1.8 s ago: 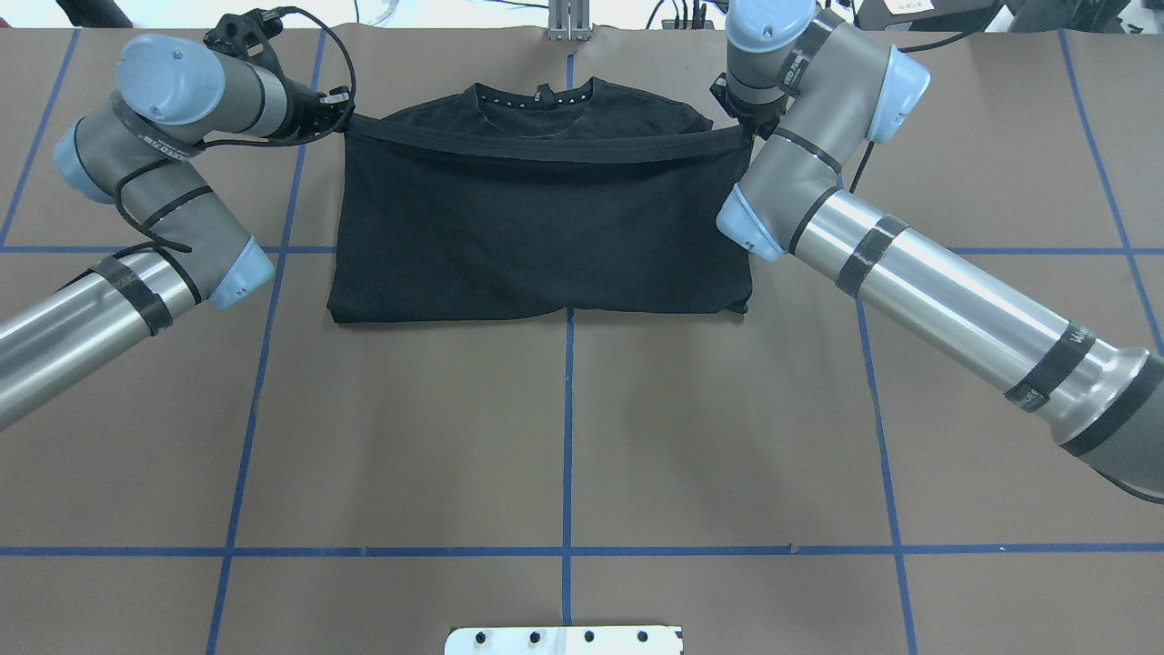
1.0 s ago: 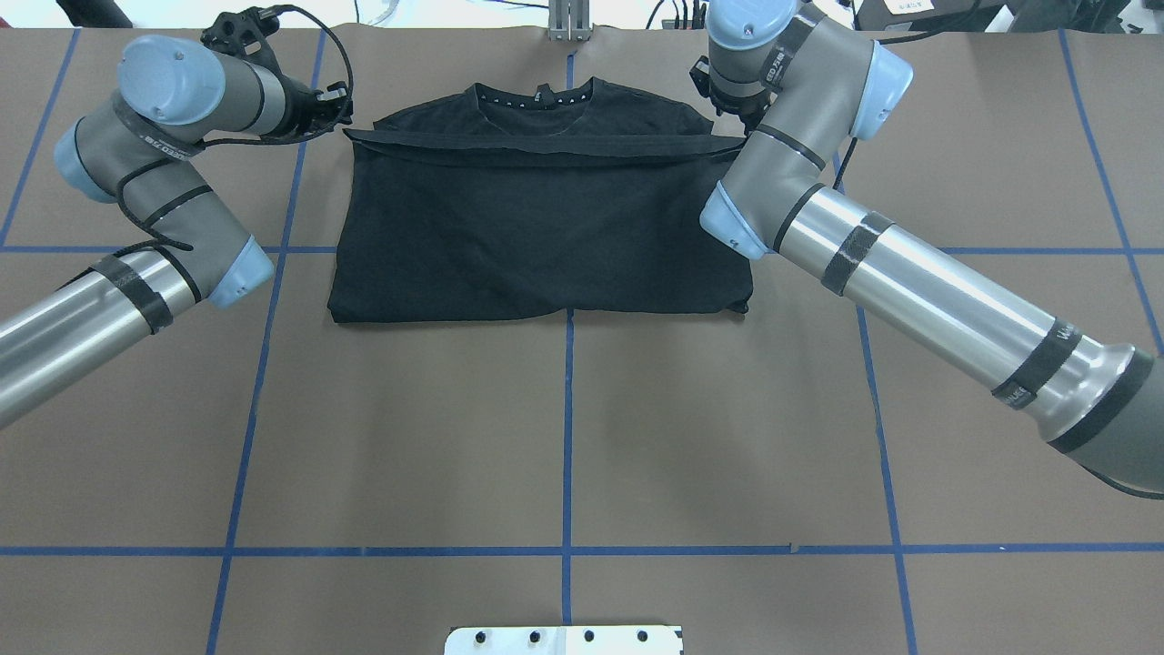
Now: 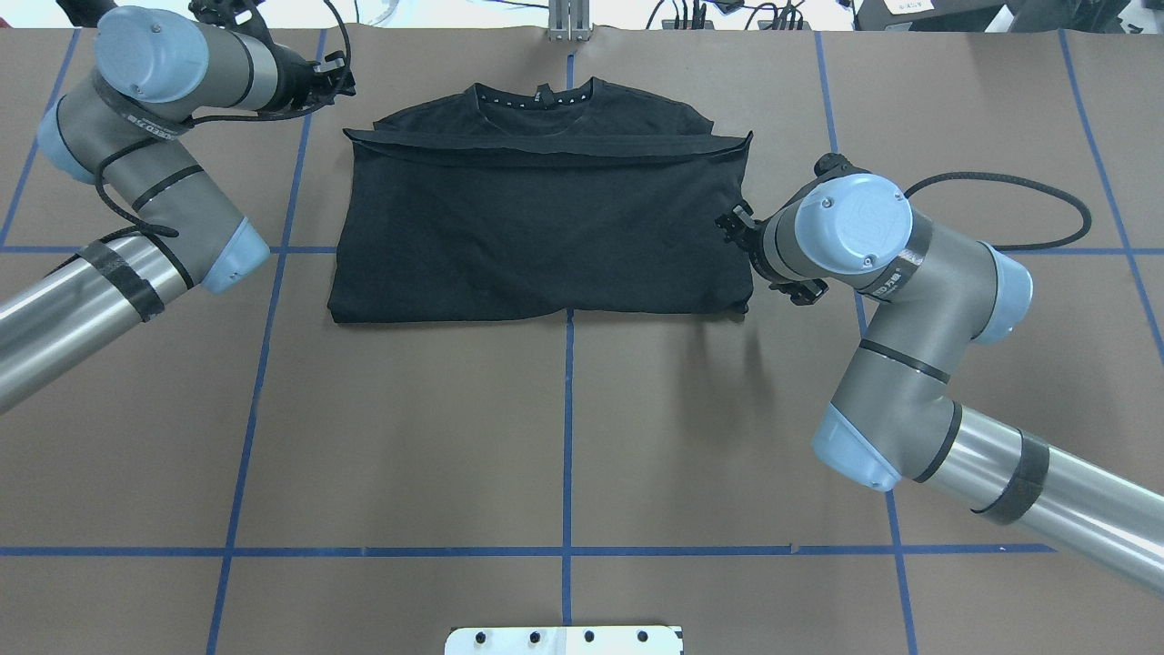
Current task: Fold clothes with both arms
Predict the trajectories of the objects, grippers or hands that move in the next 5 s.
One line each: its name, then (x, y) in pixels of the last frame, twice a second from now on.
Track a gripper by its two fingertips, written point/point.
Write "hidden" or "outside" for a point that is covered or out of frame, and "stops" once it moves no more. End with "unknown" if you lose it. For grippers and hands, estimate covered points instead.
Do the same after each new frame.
black T-shirt: (542, 207) (542, 207) (542, 207) (542, 207) (542, 207) (549, 216) (589, 275) (630, 342) (635, 359) (641, 376) (642, 378)
robot's left gripper: (333, 97)/(353, 88) (335, 94)/(354, 85) (334, 95)/(353, 86) (335, 94)/(355, 85) (337, 94)/(356, 85) (338, 94)/(358, 85) (342, 93)/(362, 84) (358, 102)/(378, 93) (361, 143)/(385, 131) (383, 253)/(412, 240) (386, 316)/(416, 303)
robot's right gripper: (732, 238)/(776, 282) (732, 250)/(768, 288) (732, 267)/(767, 304) (733, 275)/(763, 307) (736, 290)/(738, 291) (738, 297)/(739, 298) (779, 399)/(781, 400) (782, 559)/(784, 560) (763, 534)/(802, 560) (725, 375)/(791, 431) (710, 321)/(770, 378)

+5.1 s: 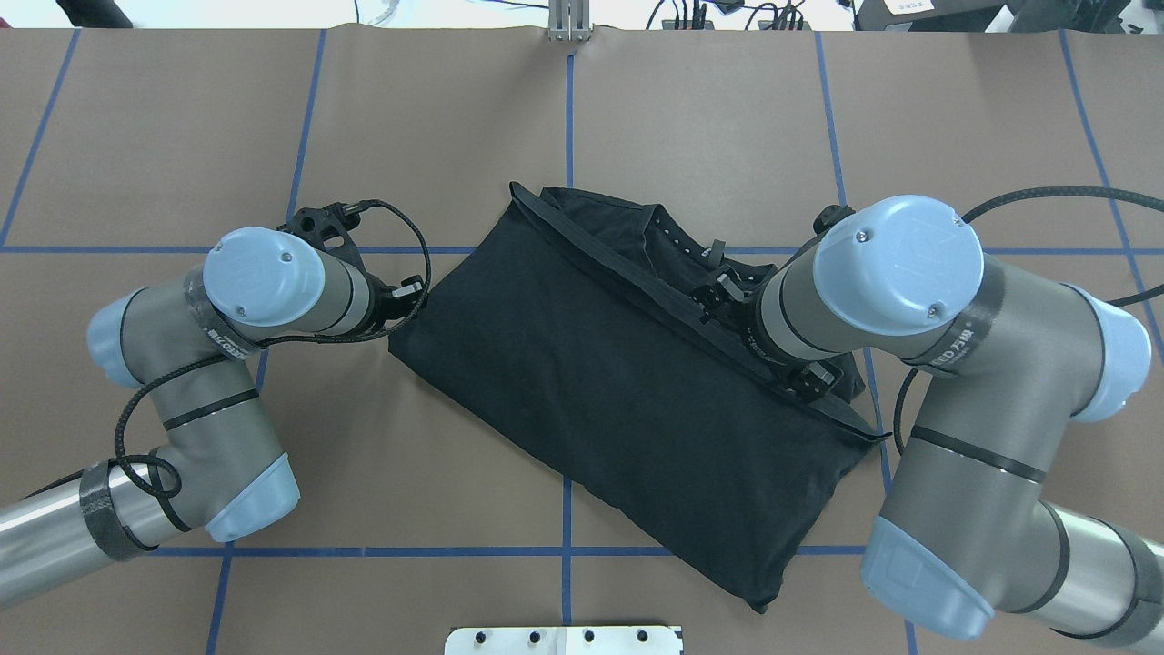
black T-shirt: (642, 378) (642, 378) (642, 378) (642, 378) (642, 378) (616, 352) (585, 322) (557, 292) stops
robot's left gripper: (385, 324)/(414, 311) (377, 338)/(407, 326) (379, 348)/(407, 337) (387, 349)/(402, 343) (395, 343)/(395, 343) (369, 277)/(369, 277) (380, 147)/(380, 147) (437, 70)/(437, 70) (446, 58)/(450, 57) (391, 58)/(429, 50) (343, 89)/(381, 81)
robot's right gripper: (710, 320)/(770, 376) (711, 320)/(771, 376) (711, 320)/(771, 376) (711, 319)/(771, 376) (712, 319)/(771, 376) (714, 315)/(773, 372) (712, 293)/(769, 351) (706, 288)/(762, 346) (669, 293)/(725, 347) (627, 396)/(694, 429) (620, 467)/(662, 462)

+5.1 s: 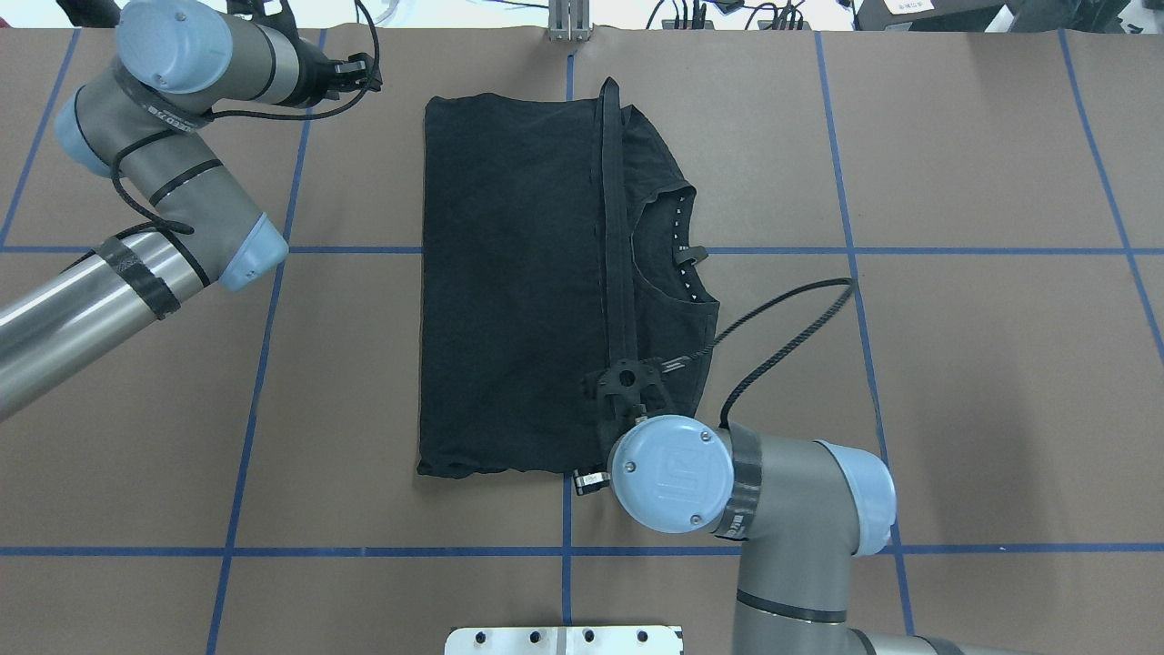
black T-shirt: (555, 289) (555, 289) (555, 289) (555, 289) (555, 289) (555, 289) (556, 292) (565, 307) (574, 321) stops
robot's right gripper: (617, 470)/(646, 463) (617, 471)/(638, 459) (622, 467)/(642, 454) (627, 460)/(629, 459) (612, 467)/(637, 452) (617, 467)/(638, 454) (629, 455)/(629, 455) (682, 459)/(682, 459) (697, 502)/(698, 502) (676, 487)/(710, 480) (645, 459)/(707, 481)

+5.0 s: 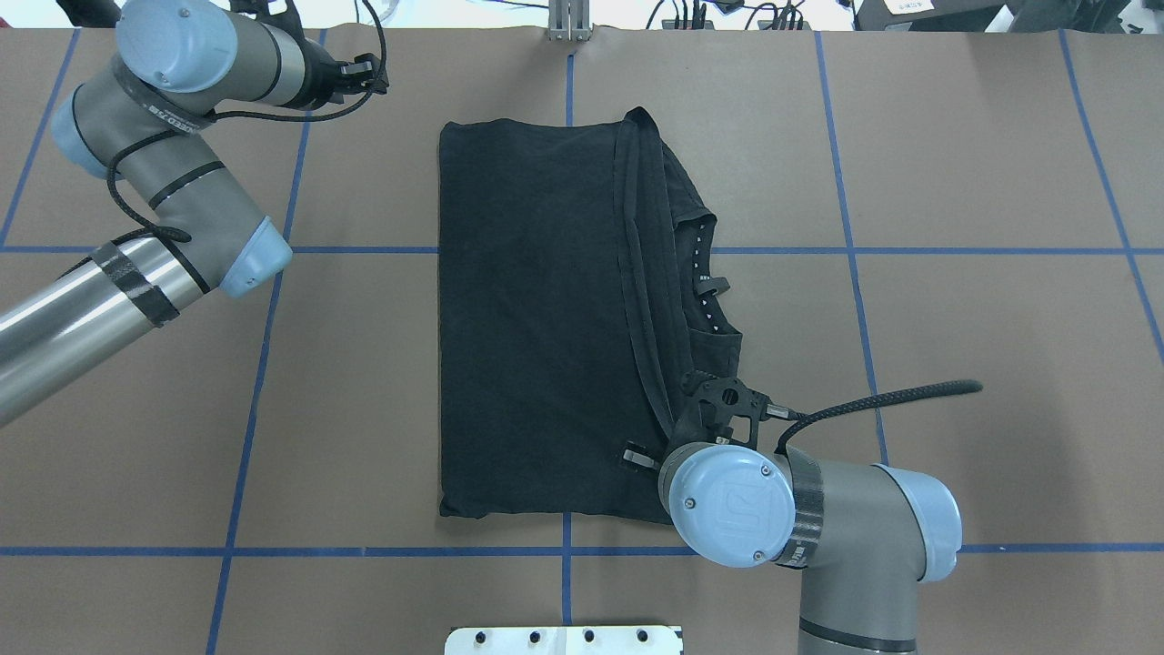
robot's left gripper: (344, 95)/(383, 87) (344, 95)/(384, 86) (346, 92)/(386, 84) (347, 90)/(387, 81) (347, 90)/(387, 81) (349, 93)/(389, 83) (383, 176)/(422, 154) (419, 376)/(458, 347) (436, 490)/(472, 465) (426, 522)/(461, 501) (431, 525)/(460, 507)
robot's right gripper: (645, 459)/(707, 481) (659, 447)/(710, 489) (665, 442)/(714, 485) (662, 440)/(706, 480) (677, 456)/(683, 461) (674, 455)/(677, 459) stops

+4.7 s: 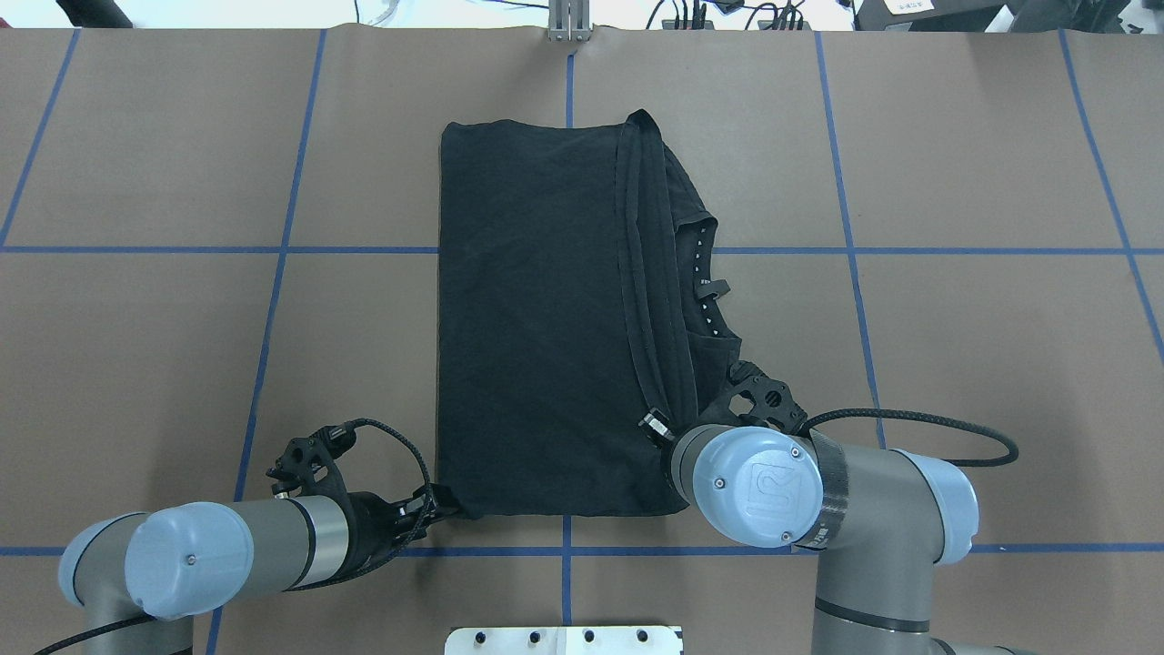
black T-shirt: (577, 326) (577, 326) (577, 326) (577, 326) (577, 326) (577, 326) (577, 336) (576, 337) (574, 303) (571, 269) (562, 240)
robot's left gripper: (428, 525)/(461, 505) (433, 525)/(461, 508) (439, 526)/(466, 510) (447, 526)/(471, 512) (458, 519)/(460, 518) (457, 516)/(457, 516) (436, 522)/(436, 522) (450, 513)/(450, 513) (462, 330)/(462, 330) (418, 190)/(418, 190) (414, 131)/(414, 131)
robot's right gripper: (673, 450)/(677, 454) (674, 450)/(677, 453) (674, 450)/(678, 453) (675, 450)/(679, 453) (675, 450)/(679, 453) (675, 449)/(678, 453) (679, 447)/(683, 451) (698, 414)/(701, 418) (685, 285)/(688, 289) (654, 201)/(657, 205) (633, 147)/(637, 153)

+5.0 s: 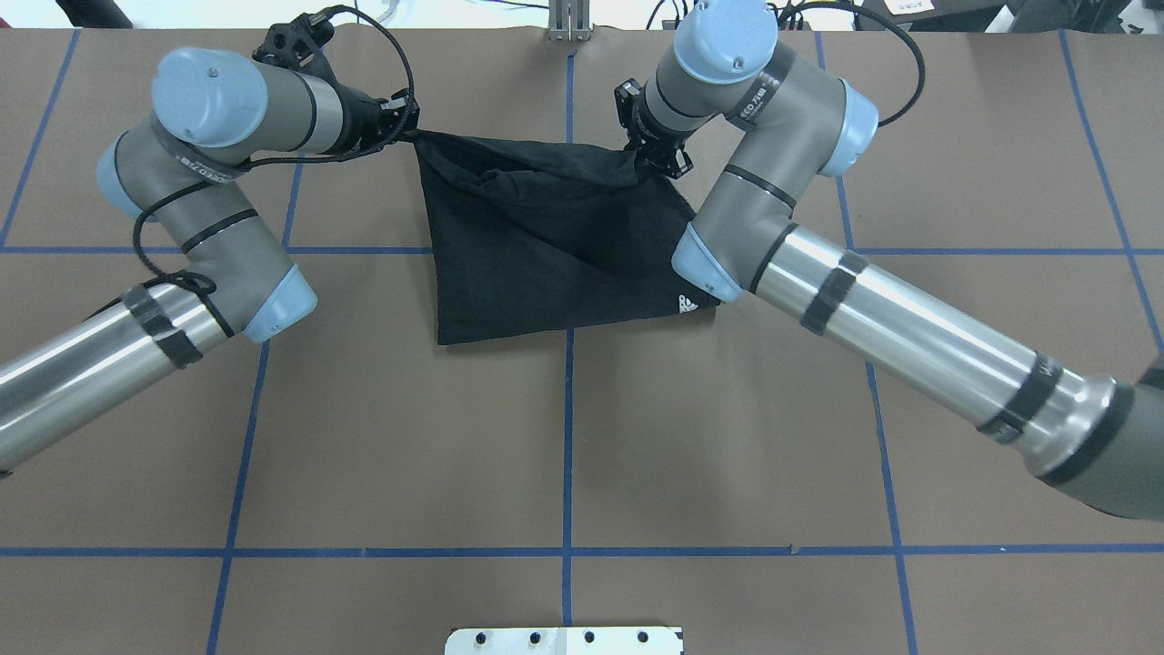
robot's left gripper: (414, 132)/(414, 132) (387, 104)/(420, 85) (359, 95)/(411, 66) (292, 99)/(349, 78) (224, 104)/(285, 89) (212, 107)/(275, 93) (209, 111)/(272, 96) (207, 115)/(270, 100) (209, 117)/(272, 103) (191, 120)/(257, 121) (67, 123)/(131, 144)
robot's right gripper: (634, 149)/(637, 154) (605, 55)/(640, 100) (582, 103)/(623, 151) (542, 176)/(559, 189) (521, 217)/(521, 217) (535, 186)/(535, 186) (564, 135)/(564, 135) (569, 114)/(569, 114) (636, 120)/(636, 120) (818, 109)/(819, 109) (1018, 97)/(1065, 104)

